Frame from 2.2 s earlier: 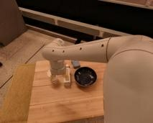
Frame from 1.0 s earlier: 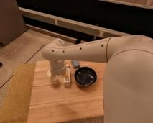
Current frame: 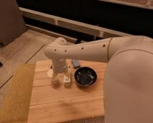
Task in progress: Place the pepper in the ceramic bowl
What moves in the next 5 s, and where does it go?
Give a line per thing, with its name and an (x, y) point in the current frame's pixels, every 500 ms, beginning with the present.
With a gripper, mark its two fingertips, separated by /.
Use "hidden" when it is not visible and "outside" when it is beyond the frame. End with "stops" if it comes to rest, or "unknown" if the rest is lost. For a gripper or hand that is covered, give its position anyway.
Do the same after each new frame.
robot's right gripper: (56, 78)/(70, 76) (63, 68)/(76, 64) (65, 63)/(76, 57) (66, 63)/(76, 57) (66, 65)/(75, 59) (64, 62)/(72, 55) (62, 60)/(69, 53) (61, 60)/(69, 54) (59, 65)/(65, 58) (60, 62)/(67, 55) (59, 65)/(67, 59)

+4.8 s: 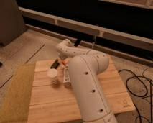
red chili pepper: (63, 62) (63, 62) (63, 62) (64, 62) (62, 58) (64, 56) (70, 59) (74, 67) (80, 75) (84, 80) (84, 80)
robot's right gripper: (59, 64)/(67, 58) (60, 65)/(67, 59) (63, 64)/(67, 62) (65, 62)/(66, 62) (61, 57)/(62, 57) (63, 56)/(63, 55) (68, 59)/(68, 58) (72, 66)/(73, 66) (78, 72)/(79, 72) (80, 75)/(84, 74) (76, 77)/(88, 73)

